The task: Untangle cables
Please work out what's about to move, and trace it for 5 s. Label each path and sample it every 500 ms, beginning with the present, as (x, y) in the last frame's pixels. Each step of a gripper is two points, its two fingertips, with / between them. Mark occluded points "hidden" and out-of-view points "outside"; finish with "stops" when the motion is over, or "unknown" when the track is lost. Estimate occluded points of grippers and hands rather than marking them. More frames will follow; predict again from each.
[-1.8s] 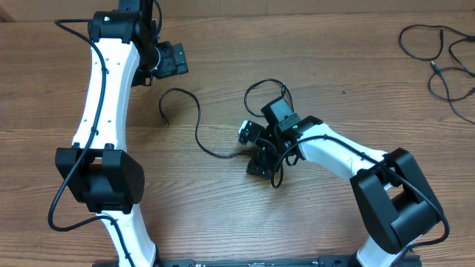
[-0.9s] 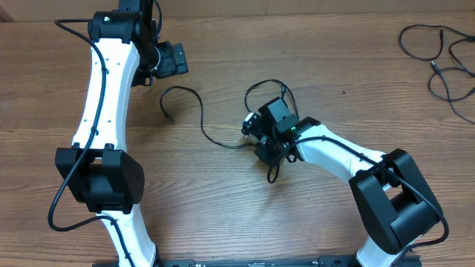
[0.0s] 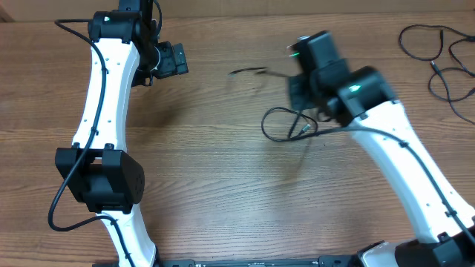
black cable with silver plug: (288, 108) (358, 111) (397, 115) (424, 119) (432, 123) (439, 127) (448, 131) (456, 136) stops
robot's right gripper: (308, 88)/(308, 88) (394, 104)/(394, 104) (463, 118)/(463, 118) outside outside outside outside outside (395, 79)/(426, 96) (383, 123)/(414, 141) (434, 147)/(461, 175)

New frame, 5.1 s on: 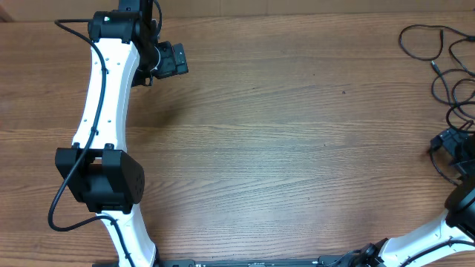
robot's left gripper: (148, 81)/(184, 70) (148, 81)/(184, 70) (148, 81)/(184, 70) (148, 81)/(184, 70) (148, 81)/(184, 70) (148, 81)/(184, 70) (148, 81)/(184, 70) (148, 81)/(184, 70) (152, 70)/(186, 56) (193, 39)/(232, 40) (177, 64)/(217, 75)
robot's right gripper: (436, 147)/(462, 176) (464, 148)/outside outside (363, 65)/(403, 76) (343, 68)/(383, 75) stops

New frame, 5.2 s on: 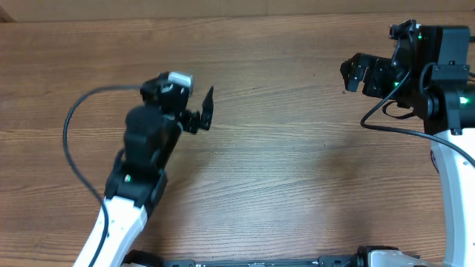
robot's left gripper: (170, 76)/(211, 90) (151, 119)/(192, 136) (145, 140)/(185, 152) (132, 155)/(173, 158) stops
robot's right gripper: (343, 69)/(383, 75) (343, 69)/(383, 75) (343, 69)/(383, 75) (343, 69)/(383, 75) (343, 69)/(383, 75) (343, 69)/(383, 75) (343, 69)/(383, 75) (346, 62)/(386, 69) (331, 94)/(365, 98) (333, 110)/(367, 112) (333, 131)/(367, 130)

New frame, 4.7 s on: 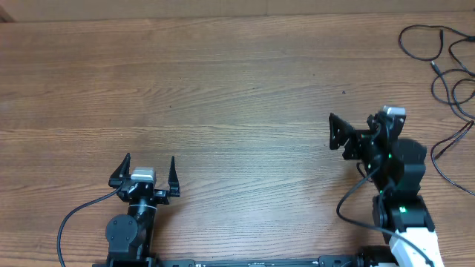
robot's right gripper: (333, 118)/(367, 119) (332, 137)/(366, 136) (333, 146)/(368, 142) (336, 151)/(372, 146) (336, 152)/(375, 145) (335, 152)/(376, 144) (335, 152)/(376, 144) (335, 152)/(376, 144) (335, 152)/(376, 144) (342, 151)/(383, 144) (342, 151)/(383, 144)

